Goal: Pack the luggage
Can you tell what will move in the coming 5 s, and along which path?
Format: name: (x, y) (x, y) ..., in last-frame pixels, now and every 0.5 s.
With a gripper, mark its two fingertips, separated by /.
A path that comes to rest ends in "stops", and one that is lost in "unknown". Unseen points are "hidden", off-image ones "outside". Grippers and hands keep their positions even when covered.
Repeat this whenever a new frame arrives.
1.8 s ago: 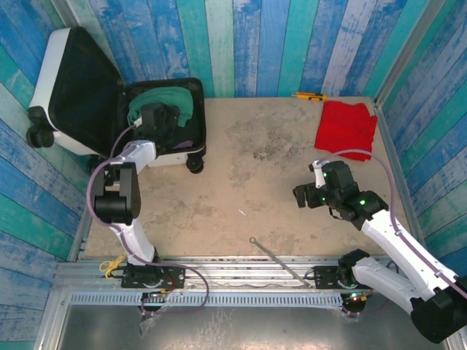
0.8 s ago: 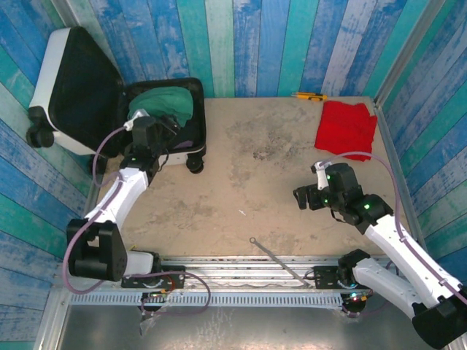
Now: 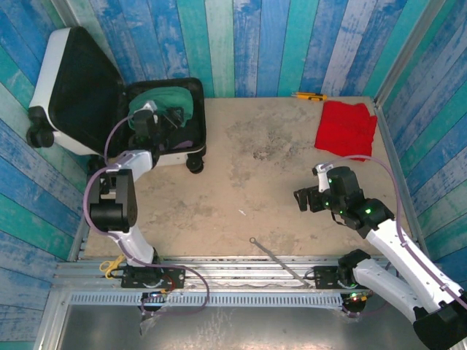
robot's left gripper: (171, 122)/(182, 110) (166, 126)/(178, 113) (165, 120)/(177, 107) (174, 121)/(185, 108) (169, 126)/(182, 113) (164, 117)/(180, 105) (167, 123)/(182, 111) (183, 121)/(190, 112) (193, 131)/(195, 119) (165, 91)/(174, 74) (157, 100)/(157, 99)

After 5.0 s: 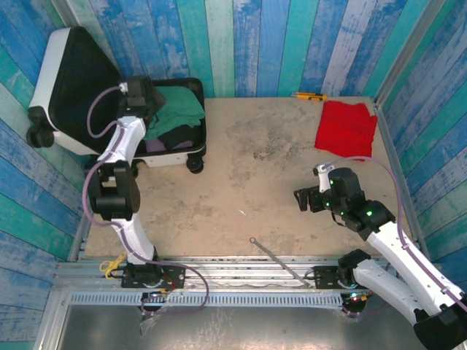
green garment: (165, 110) (165, 112) (165, 114) (165, 115) (165, 116) (164, 119) (164, 121) stops
robot's left gripper: (156, 99)/(157, 98) (161, 134)/(161, 134) (161, 92)/(169, 86) (198, 99)/(202, 96) (199, 115)/(202, 114) (196, 128)/(199, 127) (184, 115)/(186, 114) (189, 135)/(189, 135) (189, 148)/(189, 148) (171, 136)/(186, 130) (163, 135)/(184, 130)
robot's right gripper: (295, 192)/(321, 186) (296, 192)/(321, 186) (296, 192)/(321, 186) (296, 192)/(321, 186) (296, 193)/(321, 187) (296, 193)/(321, 187) (296, 193)/(322, 187) (296, 192)/(322, 186) (296, 192)/(322, 186) (301, 183)/(328, 179) (309, 121)/(333, 126)

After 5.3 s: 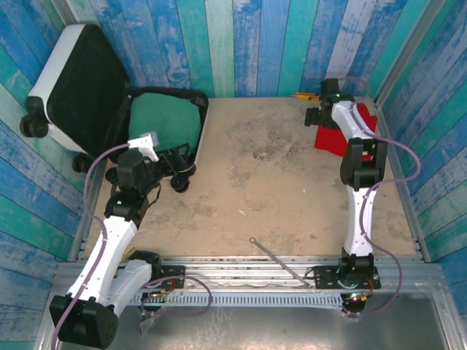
red garment: (346, 130) (345, 131) (327, 145) (298, 169) (286, 182) (284, 184) (293, 183) (293, 183) (261, 165) (196, 119) (158, 94)
robot's left gripper: (169, 150)/(188, 146) (174, 153)/(192, 148) (181, 161)/(198, 155) (209, 177)/(225, 170) (228, 195)/(244, 184) (249, 187)/(263, 176) (266, 183)/(272, 179) (270, 180)/(271, 180) (257, 146)/(258, 146) (199, 83)/(200, 83) (150, 88)/(151, 88)
robot's right gripper: (309, 123)/(331, 126) (319, 139)/(330, 140) (314, 151)/(315, 151) (278, 190)/(279, 190) (269, 189)/(285, 184) (292, 191)/(310, 187) (303, 190)/(323, 187) (305, 190)/(326, 187) (308, 190)/(330, 186) stops

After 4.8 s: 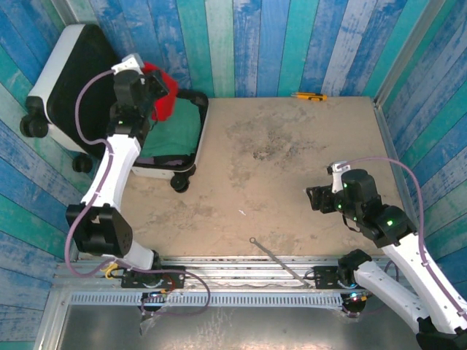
red garment: (157, 92) (160, 98) (164, 104) (167, 109) (166, 109) (166, 108) (167, 106) (168, 104) (168, 104) (167, 105) (166, 108)
robot's left gripper: (159, 73)/(160, 72) (151, 91)/(152, 91) (151, 60)/(152, 60) (149, 106)/(150, 106) (121, 121)/(138, 105) (121, 116)/(130, 94) (139, 114)/(142, 102) (148, 71)/(149, 70) (148, 82)/(149, 82) (147, 86)/(148, 85) (140, 93)/(140, 91)
robot's right gripper: (308, 189)/(331, 186) (308, 189)/(331, 186) (309, 189)/(332, 186) (308, 189)/(332, 185) (308, 190)/(333, 186) (308, 190)/(332, 186) (307, 190)/(332, 186) (307, 190)/(332, 186) (306, 191)/(331, 186) (225, 161)/(247, 145) (153, 143)/(172, 124)

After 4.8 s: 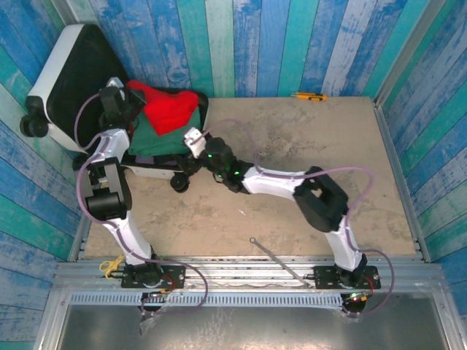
robot's left gripper: (141, 93)/(142, 92) (142, 96)/(142, 95) (143, 100)/(144, 99) (143, 102)/(144, 101) (142, 107)/(142, 106) (120, 117)/(133, 101) (136, 139)/(152, 124) (159, 142)/(170, 131) (162, 131)/(167, 127) (160, 135)/(170, 127) (154, 136)/(166, 127)
robot's right gripper: (173, 154)/(192, 135) (142, 132)/(162, 114) (158, 139)/(177, 125) (160, 135)/(173, 126) (165, 146)/(181, 132) (191, 156)/(210, 138) (242, 175)/(265, 158) (260, 179)/(284, 163) (271, 183)/(296, 168) (273, 185)/(299, 170) (275, 187)/(301, 172)

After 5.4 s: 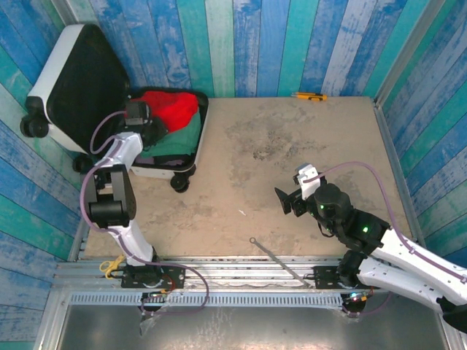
red garment: (164, 110) (167, 110) (170, 107) (167, 106) (162, 111) (160, 120) (161, 132) stops
robot's left gripper: (158, 134)/(167, 127) (170, 128)/(171, 127) (173, 120)/(174, 119) (163, 114)/(164, 113) (157, 119)/(158, 118) (152, 134)/(153, 129) (121, 140)/(130, 118) (133, 147)/(146, 127) (123, 136)/(137, 119) (127, 132)/(133, 125) (134, 113)/(135, 111)

